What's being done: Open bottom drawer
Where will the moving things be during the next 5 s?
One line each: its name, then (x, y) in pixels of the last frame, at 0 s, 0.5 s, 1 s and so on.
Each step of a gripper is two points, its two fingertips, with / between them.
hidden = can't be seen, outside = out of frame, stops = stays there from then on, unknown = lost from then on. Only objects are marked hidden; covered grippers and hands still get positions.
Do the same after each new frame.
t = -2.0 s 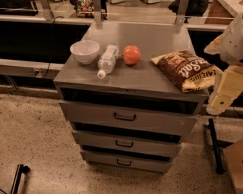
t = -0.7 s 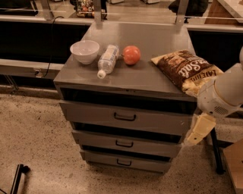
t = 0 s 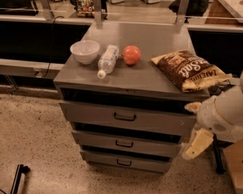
robot gripper with yellow fingers: (186, 107)/(185, 156) (195, 119)/(191, 168) (181, 131)/(180, 177) (164, 145)/(165, 187) (155, 153)/(156, 190) (146, 162)/(146, 192) (146, 164)/(145, 192) (150, 161)/(148, 192) (147, 165)/(145, 192) (145, 165)/(144, 192) (143, 166)/(143, 192)

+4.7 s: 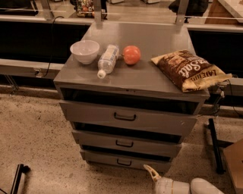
robot gripper with yellow fingers: (144, 165)/(144, 192) (143, 166)/(142, 192) (142, 167)/(141, 192) (144, 164)/(140, 192) (144, 161)/(140, 192) (143, 159)/(140, 192) (142, 159)/(139, 192) (141, 159)/(138, 192) (141, 158)/(139, 192) (140, 158)/(139, 192) (144, 157)/(141, 191)

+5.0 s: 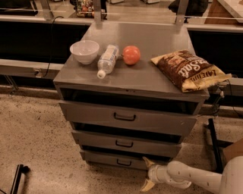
robot gripper with yellow fingers: (144, 157)/(141, 191) (144, 157)/(141, 185) (144, 158)/(141, 175) (143, 159)/(142, 170) (145, 158)/(142, 173) (147, 156)/(142, 179) (150, 155)/(143, 185) (149, 156)/(142, 184) (146, 159)/(141, 178) (143, 162)/(141, 176) (141, 166)/(140, 180)

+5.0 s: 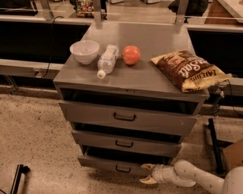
grey drawer with black handle: (124, 163) (124, 163) (124, 163) (124, 163) (124, 163) (124, 163) (124, 163) (124, 163) (124, 164) (123, 167) (123, 169)
robot gripper with yellow fingers: (141, 166)/(140, 180) (139, 173)/(139, 190) (140, 171)/(140, 192) (141, 166)/(142, 192) (142, 166)/(142, 192) (144, 162)/(145, 192) (144, 160)/(145, 190) (144, 162)/(143, 183) (144, 166)/(143, 180) (144, 172)/(144, 181) (142, 180)/(144, 188)

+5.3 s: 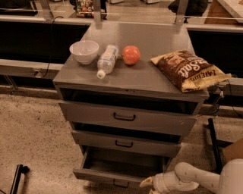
robot gripper with yellow fingers: (140, 186)/(145, 192) (141, 174)/(145, 192) (141, 170)/(145, 192) (140, 167)/(142, 192) (138, 164)/(140, 192) (136, 172)/(137, 185) (136, 177)/(136, 180) (136, 176)/(136, 179) (136, 174)/(136, 177) (138, 172)/(138, 174) (139, 172)/(140, 175)

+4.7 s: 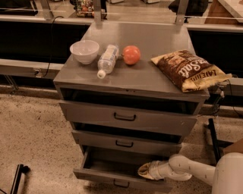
robot gripper with yellow fingers: (138, 171)/(139, 174) (140, 173)/(140, 175) (140, 174)/(141, 177) (141, 177)/(141, 180) (143, 182)/(143, 185) (144, 187)/(145, 190) (144, 186)/(144, 189) (143, 183)/(143, 186) (141, 184)/(142, 186) (140, 184)/(140, 186) (138, 183)/(138, 185)

